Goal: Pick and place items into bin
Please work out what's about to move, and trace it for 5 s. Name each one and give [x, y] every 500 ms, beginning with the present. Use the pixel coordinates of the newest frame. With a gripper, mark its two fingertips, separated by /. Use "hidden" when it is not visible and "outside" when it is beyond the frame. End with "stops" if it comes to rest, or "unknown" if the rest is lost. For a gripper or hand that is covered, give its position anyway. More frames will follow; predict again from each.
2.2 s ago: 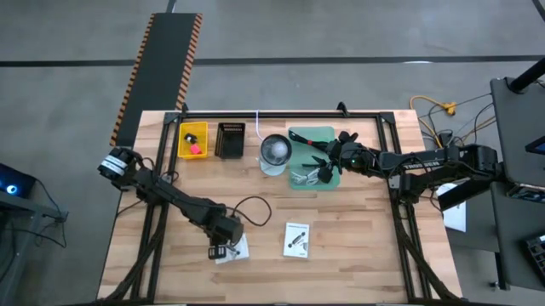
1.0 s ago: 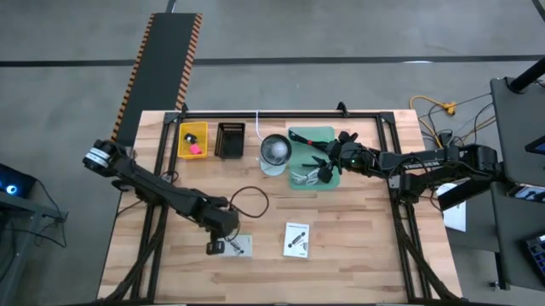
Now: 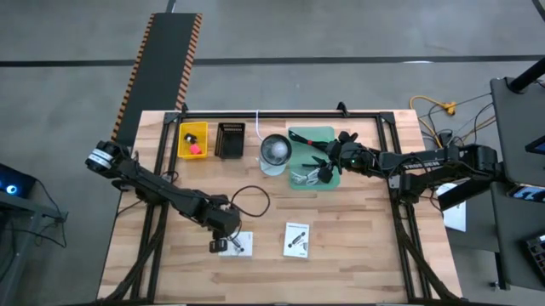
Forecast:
white instruction booklet: [236, 244] hidden hidden hidden hidden [236, 235] [229, 178] [224, 141] hidden [232, 140] [233, 141]
robot's left gripper: [231, 229]/[231, 234] [243, 255]/[242, 264] [235, 255]/[236, 263] [238, 253]/[238, 261] [235, 255]/[235, 258] [233, 248]/[233, 248] [231, 194]/[231, 194] [234, 143]/[234, 143] [238, 133]/[238, 133] [242, 134]/[242, 134] [243, 136]/[244, 136]

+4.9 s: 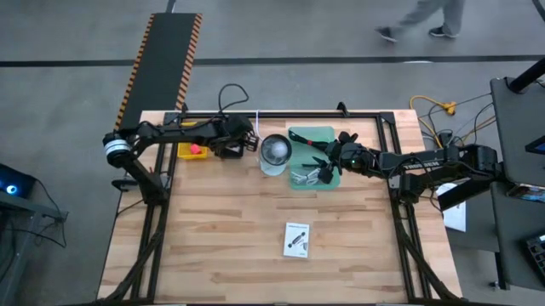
robot's left gripper: [243, 136]/[243, 136] [241, 135]/[246, 137] [252, 130]/[257, 134] [255, 129]/[255, 129] [252, 130]/[252, 130] [245, 128]/[245, 128] [242, 121]/[242, 121] [232, 116]/[232, 116] [231, 118]/[231, 118] [230, 123]/[230, 123] [231, 149]/[231, 149]

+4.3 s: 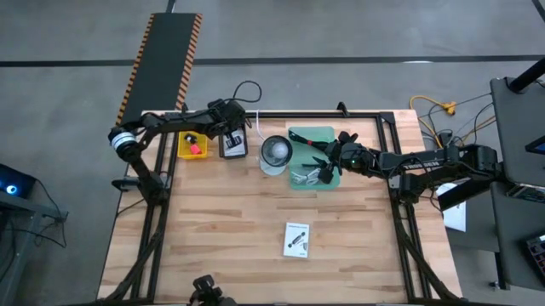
robot's left gripper: [231, 122]/[231, 122] [229, 135]/[229, 135] [248, 187]/[248, 187] [245, 208]/[245, 208] [234, 204]/[234, 204] [231, 203]/[231, 203] [229, 203]/[229, 203] [229, 203]/[229, 203] [229, 203]/[229, 203] [246, 208]/[246, 208] [265, 211]/[265, 213]
robot's right gripper: [313, 157]/[318, 147] [313, 157]/[318, 147] [313, 157]/[318, 147] [308, 196]/[305, 184] [322, 242]/[314, 232] [310, 252]/[300, 244] [312, 254]/[303, 248] [309, 250]/[304, 246] [305, 246]/[305, 245] [301, 249]/[301, 248] [304, 257]/[304, 257]

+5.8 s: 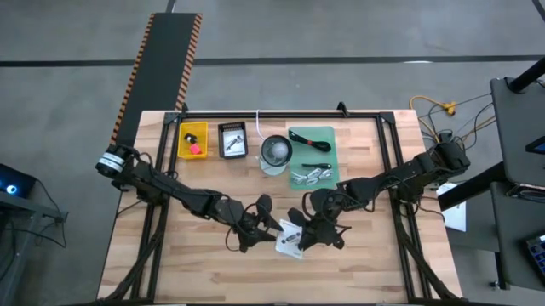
white instruction booklet: [290, 239] [287, 237] [281, 235] [259, 208] [237, 165] [234, 143] [232, 132] [233, 136] [233, 141] stops
robot's left gripper: [283, 229]/[279, 238] [284, 233]/[279, 240] [281, 235]/[281, 236] [259, 224]/[259, 225] [233, 157]/[233, 158] [232, 138]/[233, 139] [227, 125]/[228, 125] [234, 131]/[235, 131] [233, 136]/[235, 136] [228, 130]/[236, 131] [236, 119]/[243, 123]
robot's right gripper: [301, 251]/[301, 251] [297, 248]/[297, 248] [296, 246]/[292, 244] [295, 235]/[288, 227] [299, 217]/[296, 209] stops

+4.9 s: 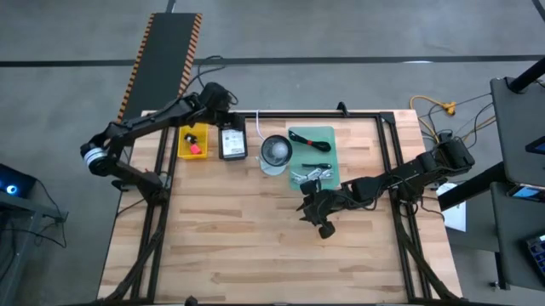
robot's left gripper: [232, 117]/[240, 120] [249, 149]/[251, 155] [223, 181]/[223, 184] [210, 179]/[210, 179] [210, 176]/[210, 176] [213, 180]/[213, 180] [214, 182]/[214, 182] [214, 182]/[214, 182] [215, 184]/[215, 184] stops
robot's right gripper: [299, 218]/[297, 211] [298, 217]/[295, 211] [296, 212]/[295, 208] [306, 195]/[306, 193] [329, 173]/[329, 171] [340, 180]/[340, 178] stops

